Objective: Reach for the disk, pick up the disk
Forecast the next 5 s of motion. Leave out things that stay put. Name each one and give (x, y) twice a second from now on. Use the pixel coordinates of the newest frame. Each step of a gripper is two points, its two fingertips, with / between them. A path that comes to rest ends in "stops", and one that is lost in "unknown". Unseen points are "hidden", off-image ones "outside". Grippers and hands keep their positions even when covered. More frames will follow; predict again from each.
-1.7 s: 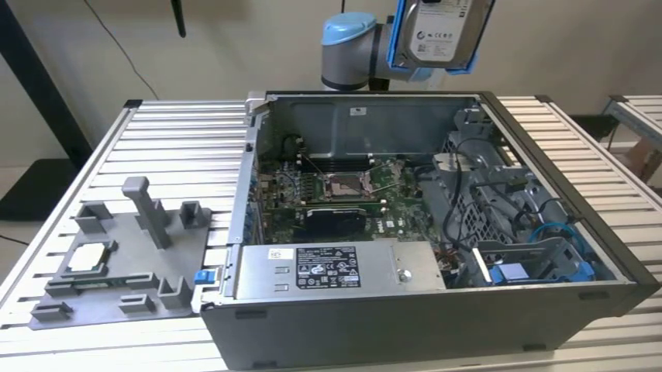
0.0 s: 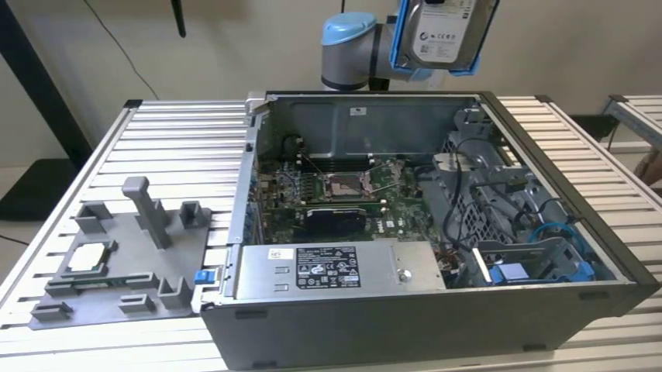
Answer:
hard disk in blue caddy: (447, 20) (450, 22) (453, 24) (457, 27) (462, 31) (466, 34) (469, 37) (472, 39) (476, 41) (479, 44) (481, 46)
gripper: (450, 10)/(450, 10) (452, 12)/(452, 12) (457, 16)/(457, 16) (461, 21)/(461, 21) (466, 26)/(466, 26) (470, 30)/(470, 30) (474, 34)/(474, 34) (477, 38)/(477, 38) (480, 41)/(480, 41) (483, 43)/(483, 43) (485, 45)/(485, 45)

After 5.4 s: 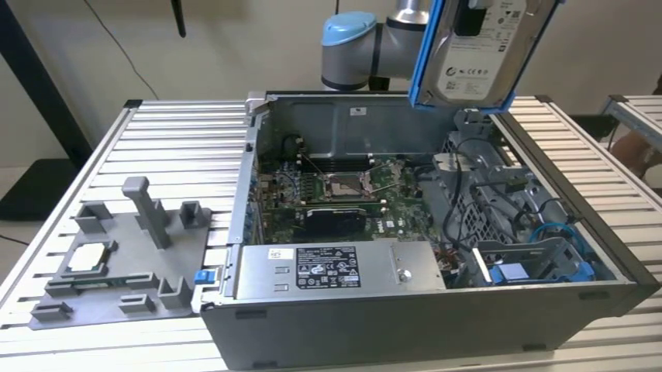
hard disk in blue caddy: (483, 48) (486, 50) (489, 53) (493, 57) (505, 62) (516, 68) (528, 73) (539, 79) (552, 88) (565, 96) (576, 104)
gripper: (487, 47)/(487, 47) (489, 49)/(489, 49) (491, 52)/(491, 52) (496, 57)/(496, 57) (504, 63)/(504, 63) (515, 69)/(515, 69) (526, 75)/(526, 75) (538, 81)/(538, 81) (549, 88)/(549, 88) (560, 95)/(560, 95) (572, 104)/(572, 104)

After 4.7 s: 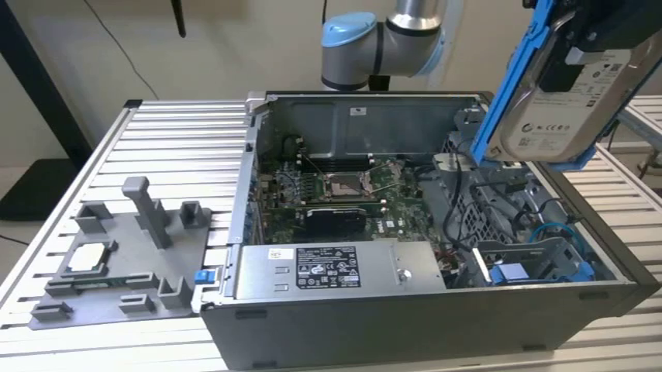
hard disk in blue caddy: (570, 99) (580, 107) (591, 116) (602, 126) (610, 137) (615, 148) (618, 159) (613, 167) (607, 176) (604, 180) (602, 181)
gripper: (565, 99)/(565, 99) (576, 108)/(576, 108) (587, 117)/(587, 117) (596, 127)/(596, 127) (603, 137)/(603, 137) (608, 146)/(608, 146) (609, 156)/(609, 156) (605, 165)/(605, 165) (600, 172)/(600, 172) (596, 177)/(596, 177) (595, 178)/(595, 178)

